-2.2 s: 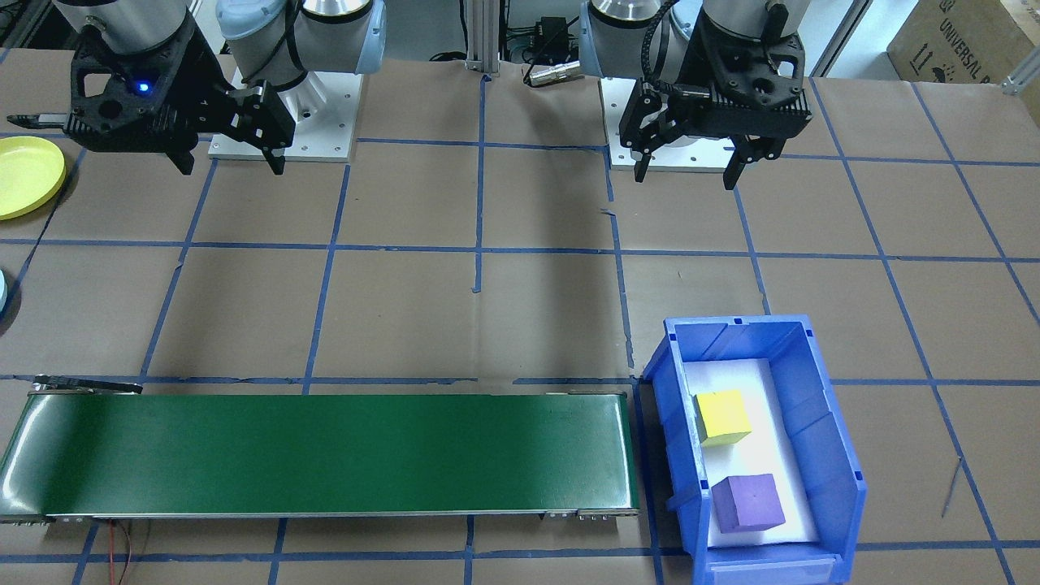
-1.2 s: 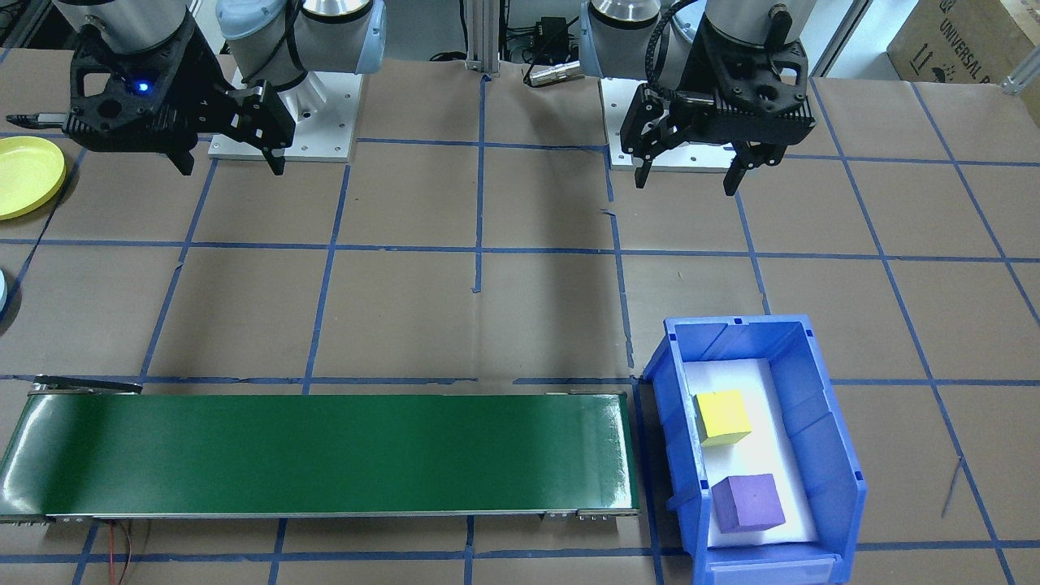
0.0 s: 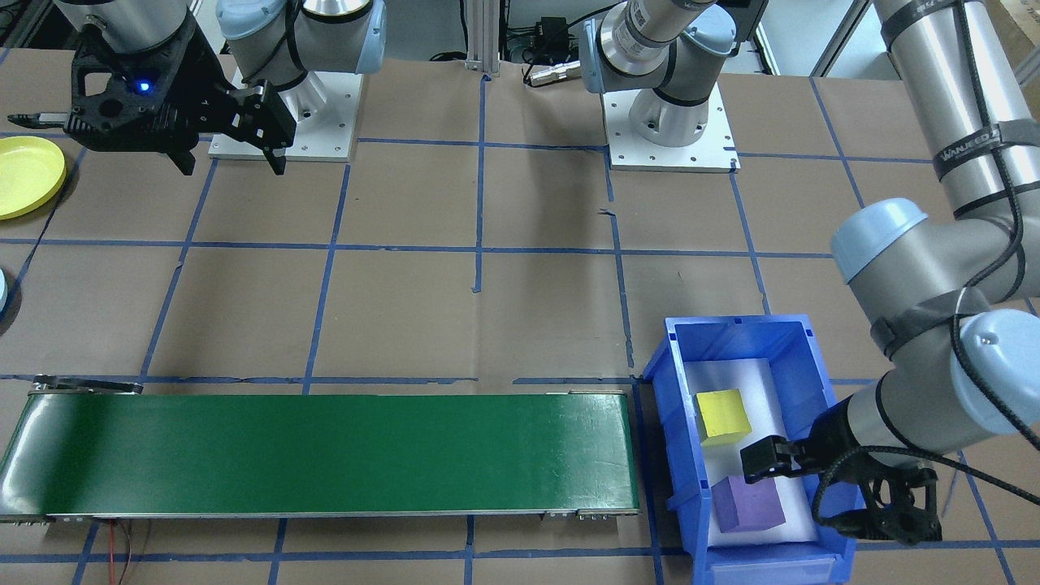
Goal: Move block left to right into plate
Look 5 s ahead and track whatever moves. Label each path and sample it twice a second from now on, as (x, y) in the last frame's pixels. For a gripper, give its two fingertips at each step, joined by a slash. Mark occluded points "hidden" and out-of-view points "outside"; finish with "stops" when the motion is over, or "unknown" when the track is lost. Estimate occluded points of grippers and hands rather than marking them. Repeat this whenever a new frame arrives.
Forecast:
purple block: (748, 502) (748, 502) (748, 502) (703, 485) (646, 464) (589, 442) (559, 435) (534, 433) (509, 431) (483, 431) (457, 431)
right gripper: (748, 466)/(790, 474) (737, 482)/(785, 491) (727, 497)/(781, 507) (678, 484)/(735, 495) (618, 464)/(679, 475) (559, 444)/(622, 455) (530, 437)/(592, 449) (578, 424)/(655, 442) (662, 406)/(763, 432) (680, 404)/(767, 432) (698, 402)/(771, 432)

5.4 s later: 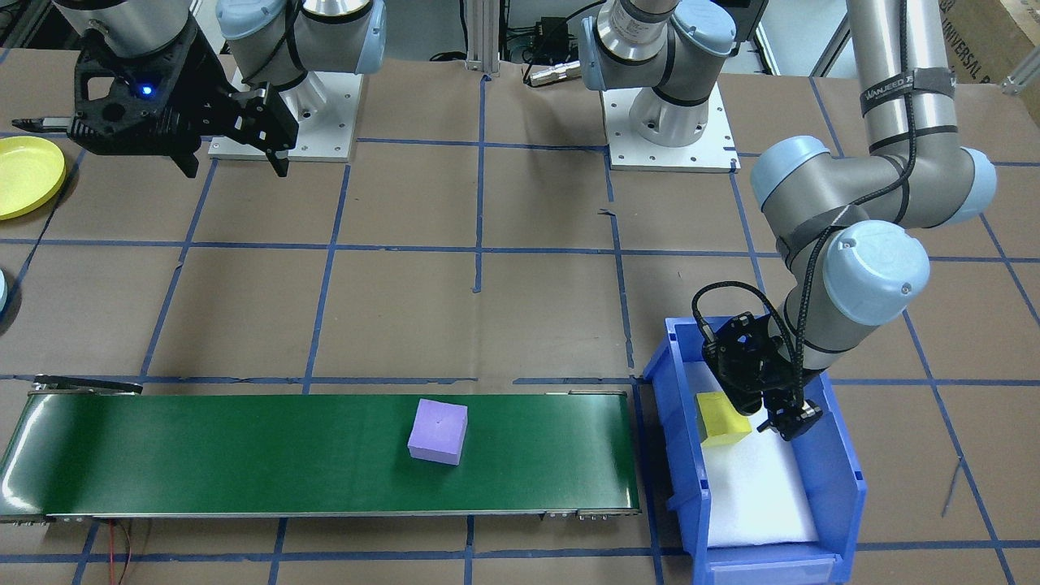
purple block: (437, 431) (410, 431) (383, 432) (356, 432) (330, 432) (307, 433) (284, 434) (256, 434) (224, 434) (195, 434) (169, 433)
yellow block: (721, 416) (721, 416) (722, 416) (725, 424) (721, 431) (671, 436) (621, 440) (578, 437) (539, 430) (506, 426) (481, 426)
left gripper: (193, 177)/(283, 175) (193, 178)/(283, 176) (193, 179)/(283, 177) (190, 181)/(280, 179) (179, 189)/(264, 186) (118, 244)/(162, 230) (57, 298)/(60, 274) (41, 348)/(29, 320) (48, 396)/(35, 368) (57, 424)/(44, 396) (70, 428)/(54, 399)
right gripper: (712, 400)/(774, 432) (707, 405)/(762, 436) (702, 410)/(751, 441) (706, 412)/(753, 445) (701, 415)/(749, 449) (647, 424)/(700, 451) (593, 432)/(651, 454) (555, 419)/(625, 439) (526, 394)/(612, 414) (527, 352)/(620, 370) (565, 286)/(655, 301)

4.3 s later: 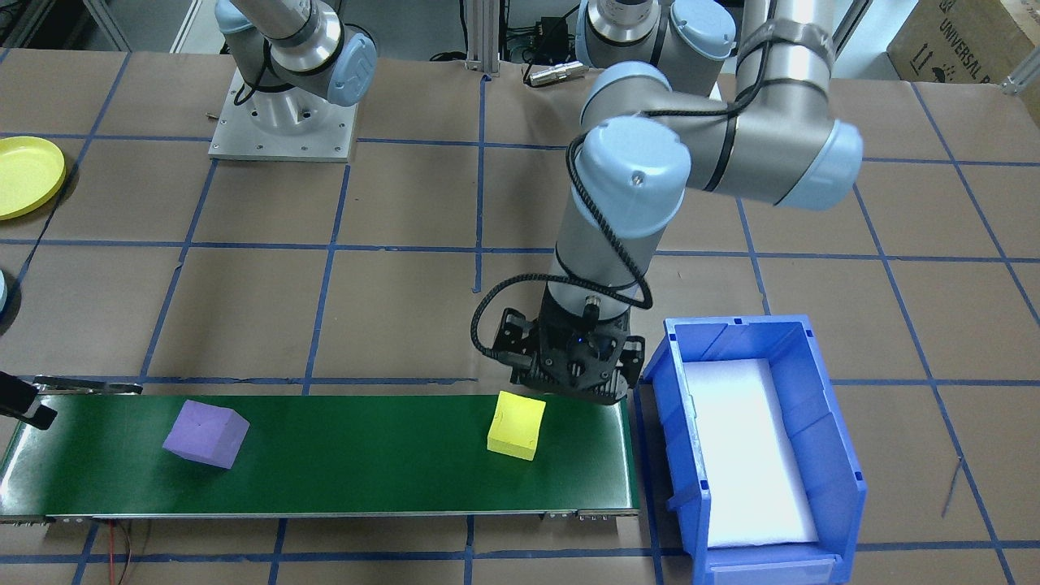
purple block: (206, 434) (181, 433) (155, 433) (129, 432) (96, 429) (63, 425) (36, 422) hidden hidden hidden hidden
yellow block: (517, 426) (492, 426) (466, 426) (441, 426) (412, 426) (382, 427) (352, 427) (326, 427) (299, 427) (273, 427) (249, 427)
left gripper: (52, 422)/(39, 395) (64, 426)/(50, 398) (77, 430)/(60, 400) (89, 434)/(71, 403) (76, 433)/(64, 403) (63, 433)/(55, 403) (52, 432)/(49, 403) outside outside outside outside
right gripper: (510, 380)/(605, 400) (548, 315)/(640, 331) (586, 250)/(675, 262) (624, 185)/(710, 193) (645, 187)/(732, 194) (665, 191)/(752, 198) (681, 195)/(769, 201) (683, 194)/(771, 201) (685, 192)/(773, 200) (690, 192)/(777, 200) (695, 193)/(783, 200)

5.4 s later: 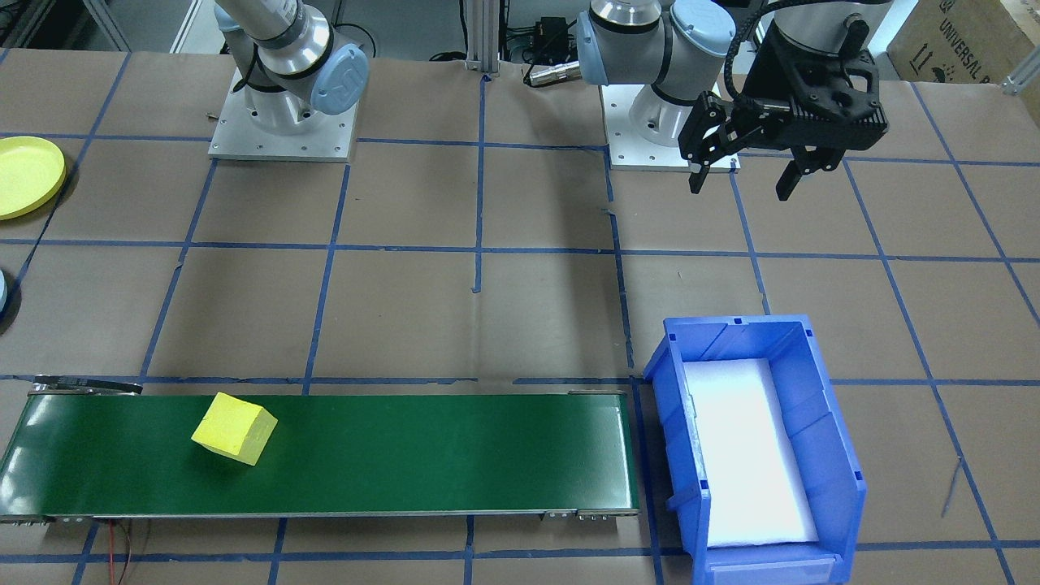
yellow block: (234, 427) (207, 427) (180, 427) (151, 427) (117, 421) (58, 370) (10, 330) hidden hidden (3, 159) (8, 169)
left gripper: outside outside (102, 438)/(86, 408) (129, 444)/(114, 412) (143, 442)/(131, 409) (84, 384)/(76, 355) (36, 338)/(32, 312) outside outside outside outside

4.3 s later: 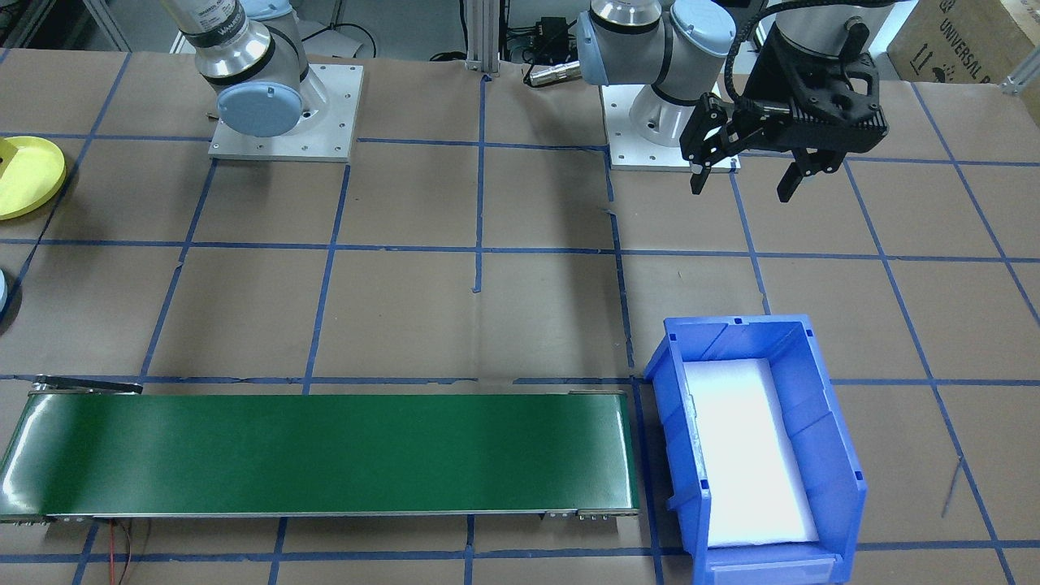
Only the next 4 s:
yellow block: (0, 154) (6, 165) (12, 175) stops
left gripper: outside outside (7, 216)/(0, 192) (46, 215)/(59, 197) (121, 213)/(173, 209) (195, 211)/(284, 219) (183, 213)/(272, 222) stops

